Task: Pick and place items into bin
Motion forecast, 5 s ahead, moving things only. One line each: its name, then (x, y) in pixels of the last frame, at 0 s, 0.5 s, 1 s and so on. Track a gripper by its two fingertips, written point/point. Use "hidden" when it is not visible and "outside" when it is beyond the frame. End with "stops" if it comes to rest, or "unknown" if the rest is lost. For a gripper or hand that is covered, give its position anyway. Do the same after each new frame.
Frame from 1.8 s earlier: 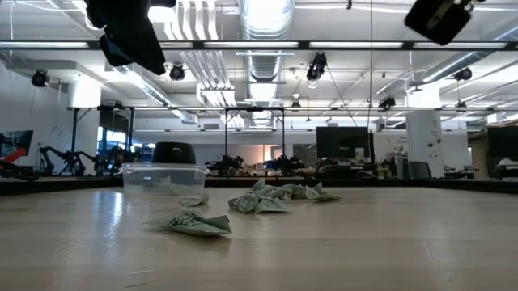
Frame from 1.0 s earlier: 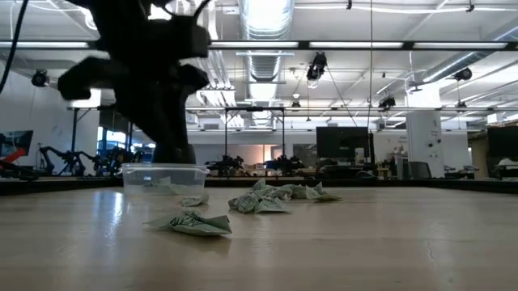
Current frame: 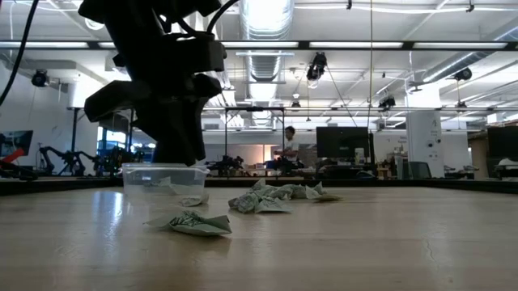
small crumpled green wrapper: (194, 200) (194, 200) (194, 200) (194, 200) (194, 200) (191, 199) (191, 199) (197, 188) (223, 116) (200, 131) (177, 146)
robot's left gripper: (199, 157)/(192, 161) (198, 165)/(190, 169) (208, 167)/(197, 171) (214, 186)/(188, 198) (206, 196)/(181, 205) (194, 200)/(181, 203) (189, 200)/(188, 200) (198, 185)/(198, 185) (225, 114)/(225, 114) (190, 129)/(190, 129) (177, 142)/(177, 142)

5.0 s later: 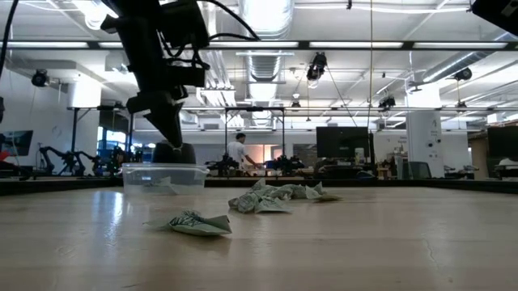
small crumpled green wrapper: (177, 146) (177, 176) (177, 188) stops
robot's left gripper: (177, 142)/(177, 142) (177, 141)/(175, 144) (169, 119)/(169, 118) (170, 76)/(169, 70) (146, 70)/(144, 61) (141, 62)/(138, 51) (140, 61)/(137, 50) (142, 67)/(139, 57) stops
robot's right gripper: outside outside (402, 35)/(397, 41) (353, 91)/(344, 94) (347, 159)/(335, 156) (332, 195)/(321, 189) (333, 198)/(324, 192) (328, 197)/(322, 192) (322, 195)/(315, 190) (327, 200)/(318, 194) (315, 192)/(309, 187)

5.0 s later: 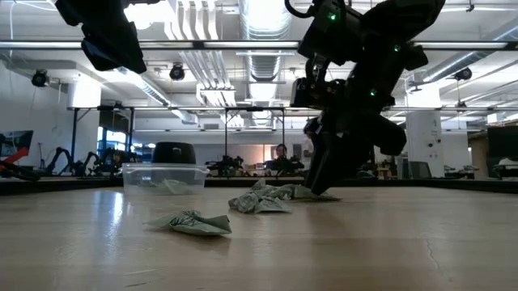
pale green packet: (316, 194) (317, 194) (319, 194) (321, 194) (325, 184) (365, 135) (439, 52) hidden hidden hidden hidden
robot's left gripper: (142, 68)/(139, 59) (142, 69)/(140, 59) (142, 69)/(140, 59) (142, 68)/(140, 59) (142, 68)/(140, 59) (149, 66)/(146, 57) (168, 60)/(167, 53) (178, 57)/(178, 51) (176, 57)/(176, 50) (55, 73)/(41, 59) outside
robot's right gripper: (315, 192)/(309, 187) (315, 194)/(309, 188) (322, 200)/(316, 195) (325, 207)/(321, 204) (325, 200)/(323, 199) (355, 152)/(355, 152) (485, 31)/(485, 31) outside outside outside outside

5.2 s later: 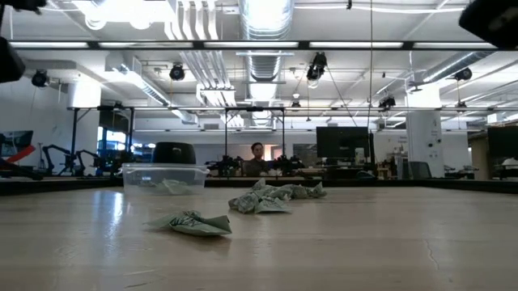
green packet with black lettering: hidden hidden hidden (103, 208) (103, 208) (103, 208) (103, 208) (103, 208) (113, 205) (134, 178) (156, 150)
robot's left gripper: outside outside outside (79, 200)/(69, 198) (96, 189)/(86, 187) (117, 178)/(94, 177) (117, 202)/(79, 207) (117, 211)/(78, 220) (113, 209)/(98, 213) (133, 179)/(133, 179) (173, 124)/(172, 124)

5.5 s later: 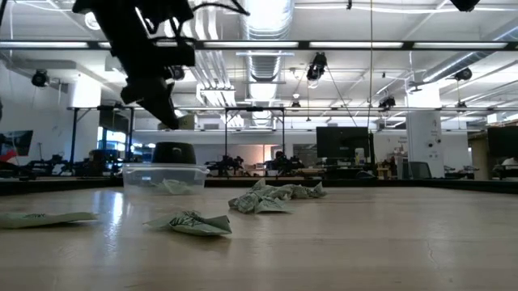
green packet with black lettering: (177, 123) (170, 145) (172, 155) (160, 181) stops
crumpled green wrapper: (316, 191) (316, 191) (316, 191) (316, 191) (316, 191) (316, 191) (316, 191) (316, 191) (316, 191) (329, 172) (363, 125)
robot's left gripper: (175, 126)/(175, 126) (166, 144)/(166, 144) (166, 144)/(166, 147) (175, 136)/(175, 137) (167, 103)/(166, 98) (152, 68)/(148, 58) (126, 59)/(120, 46) (128, 61)/(123, 48) (128, 61)/(123, 49) (129, 62)/(123, 50) (145, 64)/(140, 55)
robot's right gripper: outside outside outside outside (377, 74)/(375, 75) (328, 142)/(325, 143) (322, 175)/(318, 174) (319, 190)/(317, 189) (314, 199)/(313, 198) (313, 197)/(313, 197) (345, 162)/(345, 162)

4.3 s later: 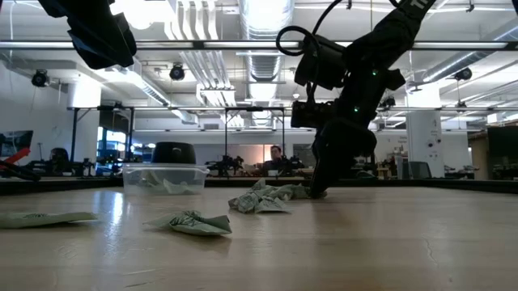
crumpled green wrapper: (316, 191) (350, 143) (384, 96) hidden hidden hidden hidden hidden hidden hidden hidden
robot's left gripper: (129, 62)/(123, 49) (131, 62)/(125, 50) (166, 63)/(164, 59) (186, 57)/(186, 53) (199, 67)/(201, 64) (205, 82)/(206, 79) (186, 96)/(182, 90) (96, 106)/(83, 94) (60, 164)/(43, 157) (54, 180)/(32, 171) (69, 215)/(37, 211)
robot's right gripper: (313, 198)/(312, 197) (326, 184)/(326, 184) (394, 99)/(394, 99) outside outside outside outside outside outside outside outside

